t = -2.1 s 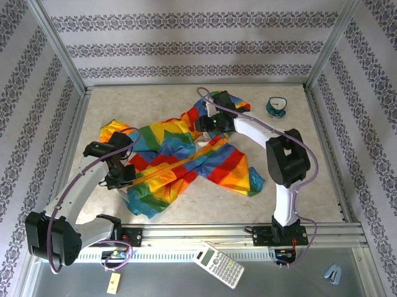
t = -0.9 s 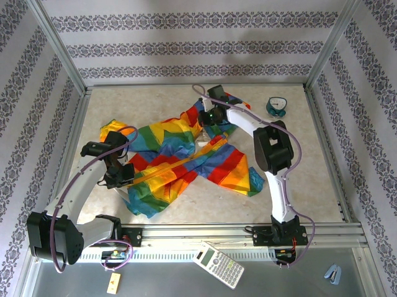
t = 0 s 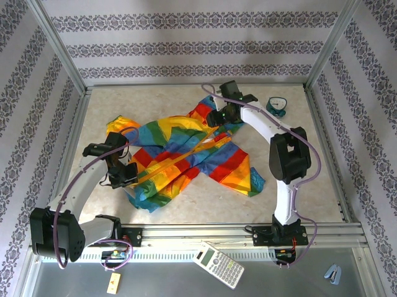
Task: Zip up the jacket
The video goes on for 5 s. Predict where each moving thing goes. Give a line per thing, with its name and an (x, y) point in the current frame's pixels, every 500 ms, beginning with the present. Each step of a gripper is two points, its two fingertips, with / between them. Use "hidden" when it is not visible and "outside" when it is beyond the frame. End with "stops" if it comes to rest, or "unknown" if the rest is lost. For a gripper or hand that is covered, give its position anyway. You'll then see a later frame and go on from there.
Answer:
robot's right gripper: (210, 122)/(218, 120) (188, 147)/(192, 145) (187, 151)/(194, 148) (194, 153)/(196, 152) (199, 151)/(199, 151) (206, 144)/(206, 144) (215, 135)/(215, 135) (202, 142)/(206, 143) (202, 147)/(208, 148) (198, 150)/(204, 151) (197, 151)/(201, 152)

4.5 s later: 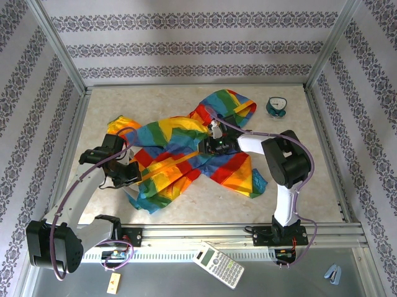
robot's left gripper: (140, 180)/(140, 180) (140, 182)/(140, 182) (140, 182)/(140, 182) (140, 182)/(140, 182) (140, 182)/(140, 182) (140, 182)/(140, 182) (140, 182)/(140, 182) (137, 170)/(137, 170) (135, 165)/(135, 165) (133, 160)/(133, 160) (127, 146)/(127, 145)
robot's right gripper: (198, 150)/(203, 151) (197, 151)/(201, 152) (196, 148)/(200, 149) (196, 148)/(200, 149) (196, 151)/(199, 152) (199, 155)/(199, 155) (200, 155)/(200, 155) (205, 146)/(206, 146) (219, 133)/(219, 133) (236, 123)/(236, 123) (234, 116)/(236, 115)

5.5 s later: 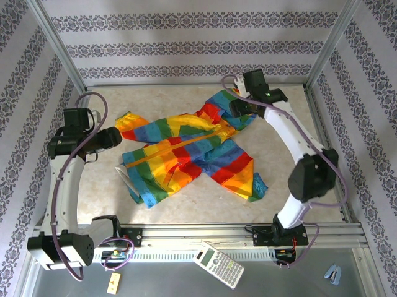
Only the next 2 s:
robot's left gripper: (103, 142)/(117, 137) (98, 126)/(121, 123) (98, 141)/(121, 137) (108, 146)/(129, 144) (117, 140)/(137, 139)
robot's right gripper: (236, 108)/(253, 102) (254, 118)/(280, 116) (256, 138)/(279, 137) (255, 136)/(277, 135) (258, 134)/(280, 135)

